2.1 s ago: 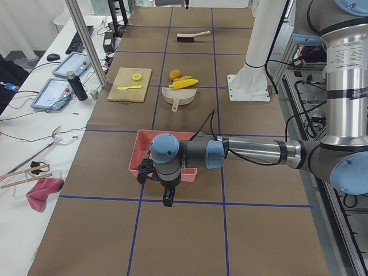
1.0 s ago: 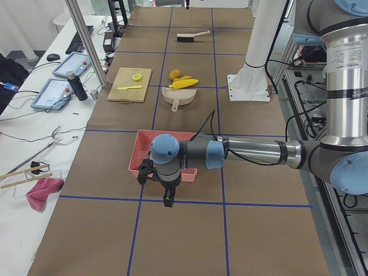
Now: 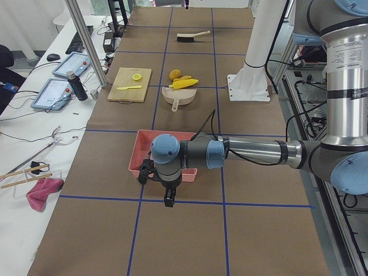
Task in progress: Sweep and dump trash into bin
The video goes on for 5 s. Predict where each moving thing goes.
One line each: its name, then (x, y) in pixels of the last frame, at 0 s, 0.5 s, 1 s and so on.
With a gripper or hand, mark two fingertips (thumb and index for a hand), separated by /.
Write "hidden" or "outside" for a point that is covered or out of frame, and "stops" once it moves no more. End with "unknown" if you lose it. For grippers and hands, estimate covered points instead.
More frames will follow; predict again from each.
robot's left gripper: (171, 202)/(176, 181) (167, 197)/(173, 177) (164, 194)/(170, 174) (159, 163)/(170, 147) (162, 120)/(176, 110) (170, 98)/(185, 92) (169, 93)/(184, 91) (172, 101)/(186, 101) (172, 98)/(186, 96) (171, 95)/(186, 92) (172, 94)/(186, 92)
robot's right gripper: (189, 12)/(188, 7) (188, 11)/(187, 6) (187, 14)/(187, 9) (186, 16)/(186, 12) (187, 17)/(187, 12) (191, 26)/(192, 22) (197, 35)/(199, 30) (201, 35)/(203, 30) (203, 37)/(205, 32) (205, 40)/(206, 37) (207, 40)/(207, 39)

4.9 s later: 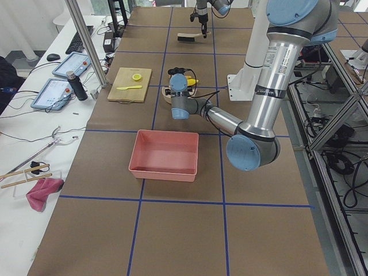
hand brush with black bristles: (191, 37) (193, 46) (194, 55) (190, 61) (187, 67) (187, 72) (187, 76) (187, 79) (188, 81) (188, 84) (186, 78)
yellow toy corn cob: (184, 83) (184, 83) (184, 83) (184, 83) (185, 84) (186, 85) (188, 88) (189, 90) stops
brown toy potato: hidden hidden (175, 75) (175, 75) (174, 76) (174, 79) (172, 85) (171, 90) stops
tan toy ginger root: (183, 78) (183, 78) (183, 78) (183, 78) (183, 79) (183, 80) (183, 84) (182, 88) hidden hidden hidden
robot's left gripper: (172, 93)/(186, 91) (170, 102)/(184, 100) (171, 102)/(184, 101) stops
robot's right gripper: (206, 40)/(207, 39) (209, 43)/(209, 41) (211, 56)/(211, 54) (207, 63)/(206, 61) (204, 69)/(204, 67) (204, 74)/(203, 72) (204, 78)/(204, 75) (204, 81)/(203, 78) (204, 84)/(204, 81) stops

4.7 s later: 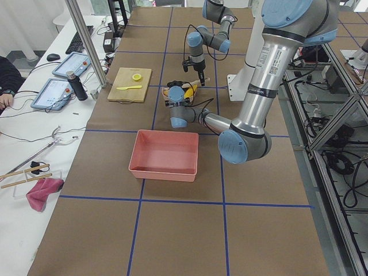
beige dustpan: (179, 97) (179, 97) (179, 97) (179, 97) (178, 96) (177, 95) (175, 95) (171, 93) (168, 97) (169, 116) (167, 135)
hand brush with black bristles: (189, 85) (185, 74) (182, 64) (178, 54) (181, 46) (185, 38) (188, 30) (190, 29) stops
brown toy potato: (170, 92) (170, 92) (170, 92) (170, 92) (169, 92) (168, 92) (167, 91) (164, 88) (162, 91) (164, 110) (164, 127)
robot's left gripper: (172, 104)/(184, 103) (172, 105)/(184, 103) (172, 104)/(184, 103) (173, 104)/(184, 103) (175, 104)/(181, 103) (176, 104)/(181, 103) (175, 102)/(180, 102) (173, 97)/(178, 97) (170, 100)/(175, 99) (172, 118)/(178, 117) (177, 147)/(184, 145)
robot's right gripper: (204, 86)/(203, 84) (202, 84)/(202, 82) (201, 74)/(201, 72) (197, 55)/(197, 53) (198, 43)/(198, 41) (201, 34)/(201, 32) (203, 33)/(204, 32) (206, 32)/(206, 31) (206, 32)/(207, 31) (207, 32)/(207, 31) (204, 29)/(205, 26)

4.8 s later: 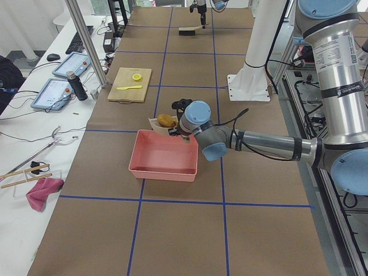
beige dustpan: (169, 128) (164, 147) (159, 166) (155, 172) (152, 165) (154, 157) (161, 145) (169, 124) (177, 103) (180, 92) (180, 92)
yellow toy corn cob: hidden hidden (172, 158) (175, 158) (182, 159) (182, 157) (180, 155) stops
brown toy potato: (166, 121) (161, 138) (156, 156) (155, 159) (158, 149) hidden hidden hidden hidden (162, 149) (162, 149)
tan toy ginger root: hidden hidden (166, 168) (169, 169) (173, 169) (175, 170) stops
robot's left gripper: (176, 133)/(182, 132) (177, 171)/(183, 169) (172, 189)/(179, 187) (160, 179)/(168, 179) (156, 169)/(163, 170) (156, 165)/(163, 167) (165, 153)/(172, 154) (165, 128)/(172, 128) (173, 107)/(179, 107) (181, 100)/(186, 100) (180, 98)/(185, 98)
robot's right gripper: (205, 31)/(206, 29) (203, 25)/(204, 22) (202, 16)/(203, 12) (198, 9)/(198, 4) stops

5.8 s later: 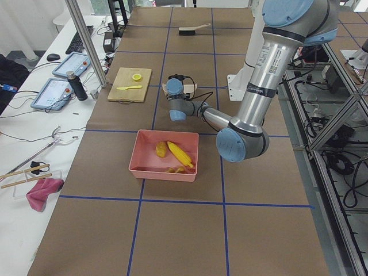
robot's left gripper: (177, 99)/(182, 99) (177, 102)/(182, 102) (177, 102)/(182, 103) (176, 102)/(181, 102) (176, 101)/(181, 101) (176, 101)/(180, 102) (173, 102)/(182, 103) (171, 100)/(184, 100) (165, 95)/(180, 94) (148, 106)/(163, 104) (130, 127)/(145, 122)

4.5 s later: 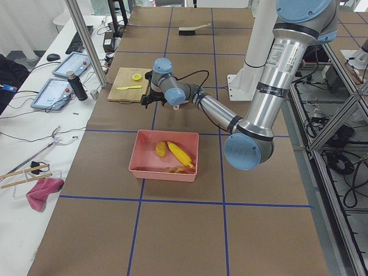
human hand on the right: outside outside outside outside outside outside outside (29, 21)/(34, 17) (44, 25)/(49, 21) (60, 28)/(64, 25) (74, 32)/(78, 29)
robot's left gripper: (147, 107)/(162, 105) (129, 129)/(144, 123) (137, 168)/(149, 154) (157, 193)/(164, 173) (176, 205)/(178, 184) (175, 205)/(176, 183) (174, 204)/(176, 182) (176, 205)/(177, 183) stops
robot's right gripper: (197, 11)/(197, 6) (197, 11)/(198, 6) (197, 11)/(197, 6) (198, 11)/(198, 6) (197, 11)/(198, 7) (197, 11)/(198, 7) (197, 11)/(198, 7) (197, 11)/(197, 7) (197, 9)/(197, 5) (196, 7)/(196, 1) (195, 5)/outside

